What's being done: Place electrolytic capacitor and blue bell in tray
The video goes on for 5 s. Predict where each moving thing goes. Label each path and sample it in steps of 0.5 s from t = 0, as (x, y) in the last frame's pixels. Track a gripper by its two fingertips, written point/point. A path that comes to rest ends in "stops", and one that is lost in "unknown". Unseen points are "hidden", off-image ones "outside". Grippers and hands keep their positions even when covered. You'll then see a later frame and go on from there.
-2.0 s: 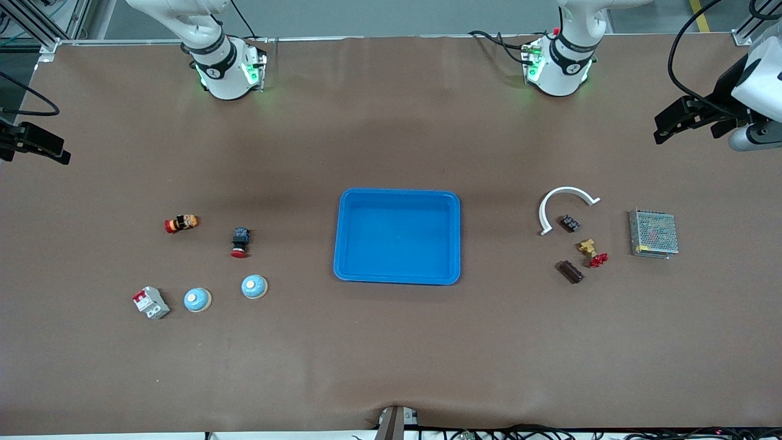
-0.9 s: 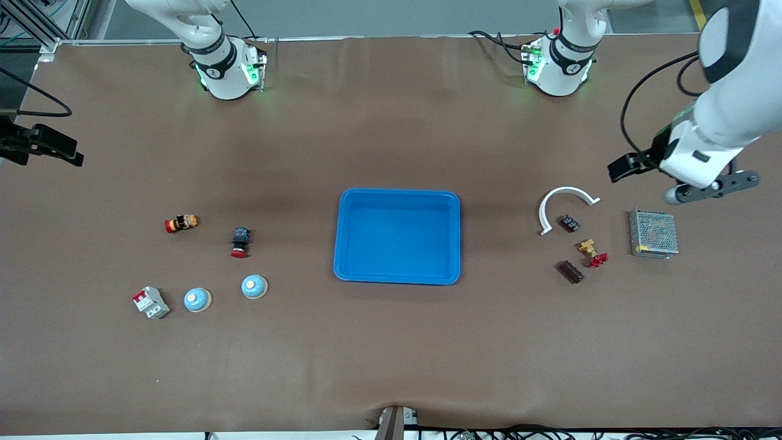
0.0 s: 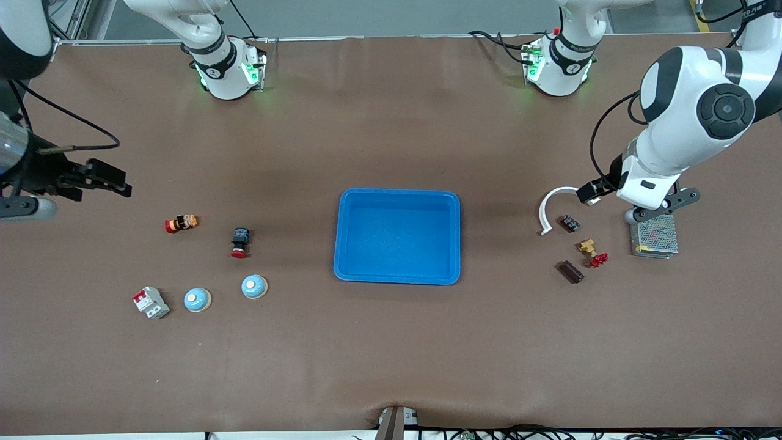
short black electrolytic capacitor: (569, 224) (569, 224) (569, 224) (569, 224) (569, 224) (569, 224) (569, 224) (568, 227) (547, 229) (496, 221) (469, 220)
robot's left gripper: (584, 199)/(619, 185) (572, 201)/(604, 182) (566, 209)/(592, 191) (566, 221)/(586, 204) (569, 224)/(584, 211) (566, 228)/(578, 216) (564, 227)/(573, 219) (567, 230)/(574, 222) (541, 232)/(550, 224) (491, 221)/(500, 213) (457, 224)/(466, 216)
robot's right gripper: (83, 196)/(129, 192) (119, 222)/(162, 216) (137, 253)/(177, 237) (144, 280)/(177, 254) (153, 295)/(181, 267) (168, 300)/(192, 271) (170, 305)/(192, 275) (178, 306)/(198, 277) (181, 306)/(200, 277) (183, 309)/(202, 279) (186, 311)/(204, 282)

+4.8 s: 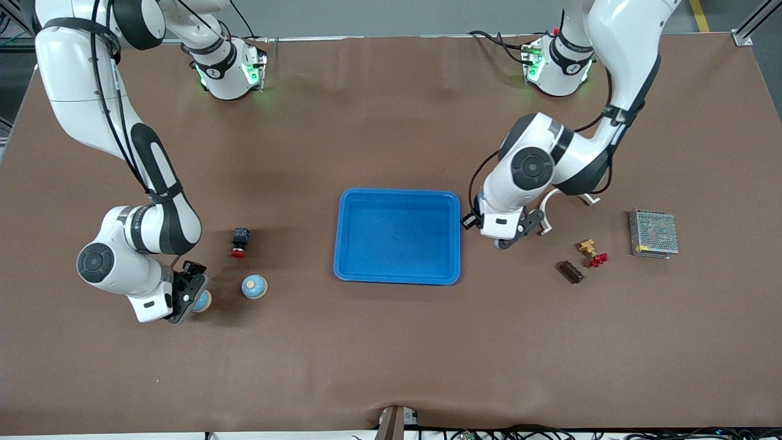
blue bell: (197, 299) (198, 299) (199, 299) (200, 299) (208, 292) (227, 280) (271, 259) (313, 245) (347, 233) (361, 226) (365, 222)
short black electrolytic capacitor: (469, 220) hidden hidden hidden hidden (434, 225) stops
robot's left gripper: (471, 221)/(480, 214) (436, 227)/(445, 219) (427, 223)/(435, 216) (427, 227)/(440, 215) (436, 247)/(459, 224) (491, 260)/(516, 235) (540, 266)/(562, 238) (554, 271)/(573, 244) (562, 280)/(580, 254) (566, 278)/(577, 262) (567, 275)/(573, 267)
robot's right gripper: (185, 310)/(203, 281) (187, 312)/(206, 283) (190, 312)/(205, 287) (192, 310)/(205, 290) (196, 306)/(211, 287) (213, 288)/(232, 271) (263, 262)/(285, 251) (310, 244)/(334, 239) (333, 231)/(357, 228) (347, 227)/(369, 225) (350, 223)/(371, 221)

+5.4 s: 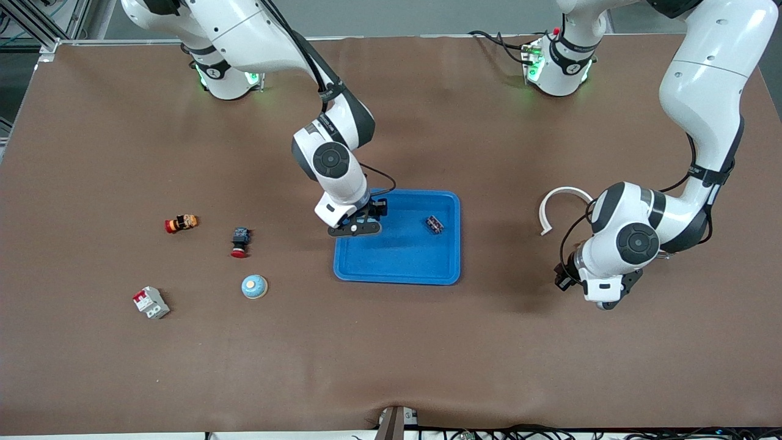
long dark brown electrolytic capacitor: (566, 276) (553, 275) (528, 269) (489, 259) (457, 258) (437, 257) stops
robot's left gripper: (562, 277)/(568, 269) (549, 275)/(556, 268) (523, 270)/(530, 262) (486, 261)/(492, 252) (453, 256)/(460, 247) (429, 258)/(435, 249) (428, 256)/(434, 248) (425, 268)/(440, 247) (441, 277)/(463, 251) (493, 266)/(523, 240) (573, 245)/(610, 220)
robot's right gripper: (355, 219)/(377, 217) (358, 219)/(379, 217) (358, 219)/(380, 217) (360, 219)/(382, 216) (355, 219)/(386, 215) (345, 210)/(378, 206) (302, 217)/(339, 208) (244, 246)/(281, 227) (216, 273)/(249, 248) (205, 299)/(235, 273) (221, 299)/(249, 274)

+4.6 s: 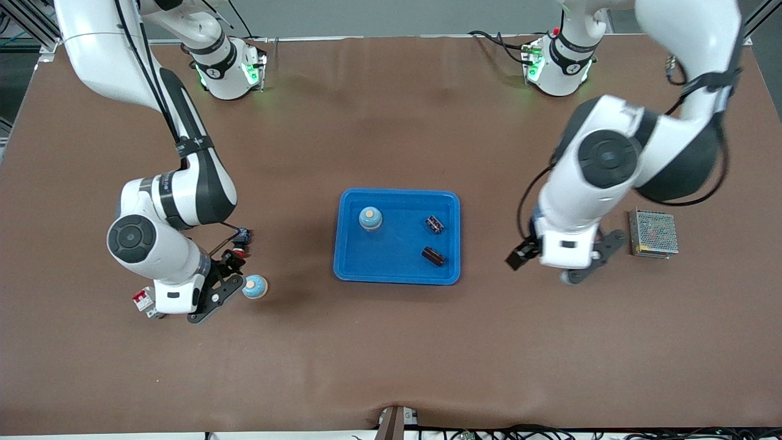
robot's left gripper: (517, 263)/(549, 237) (589, 236)/(628, 211) (629, 211)/(673, 188) (664, 182)/(715, 167) (685, 159)/(738, 150) (672, 146)/(725, 138) (673, 140)/(726, 133) (669, 142)/(722, 135) stops
robot's right gripper: (208, 300)/(238, 274) (225, 298)/(252, 273) (230, 295)/(257, 271) (232, 295)/(259, 271) (238, 297)/(263, 273) (240, 298)/(265, 275) (241, 299)/(266, 276) (241, 299)/(266, 276) (245, 296)/(263, 280) (245, 297)/(263, 280) (249, 291)/(268, 276)

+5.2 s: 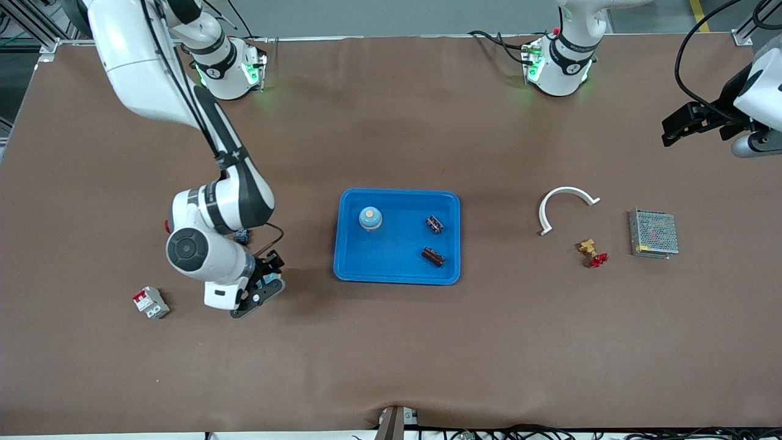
blue bell: (270, 281) (307, 268) (343, 254) (362, 248) (368, 248) stops
robot's right gripper: (258, 284)/(278, 270) (311, 256)/(334, 249) (343, 245)/(367, 240) (351, 245)/(375, 241) (357, 248)/(380, 243) (359, 250)/(381, 245) (358, 251)/(380, 247) (359, 252)/(381, 248) (355, 252)/(386, 246) (343, 235)/(377, 229) (302, 194)/(342, 189)

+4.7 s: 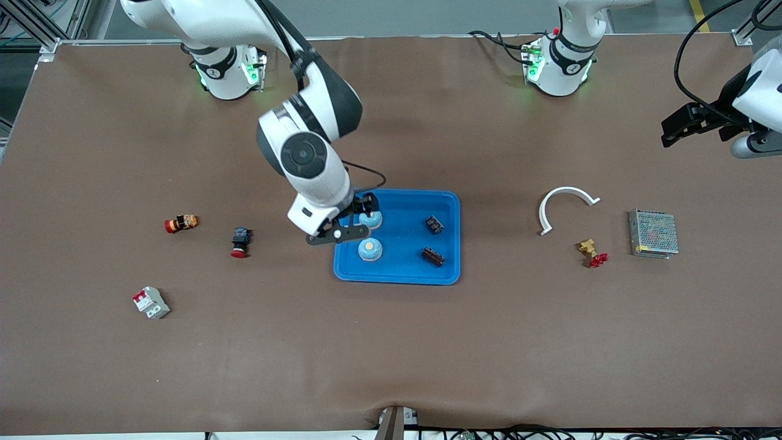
robot's right gripper: (330, 218)/(367, 212) (276, 173)/(317, 169) (207, 129)/(251, 127) (136, 132)/(180, 129) (82, 140)/(126, 138) (70, 158)/(115, 158) (73, 166)/(118, 166) stops

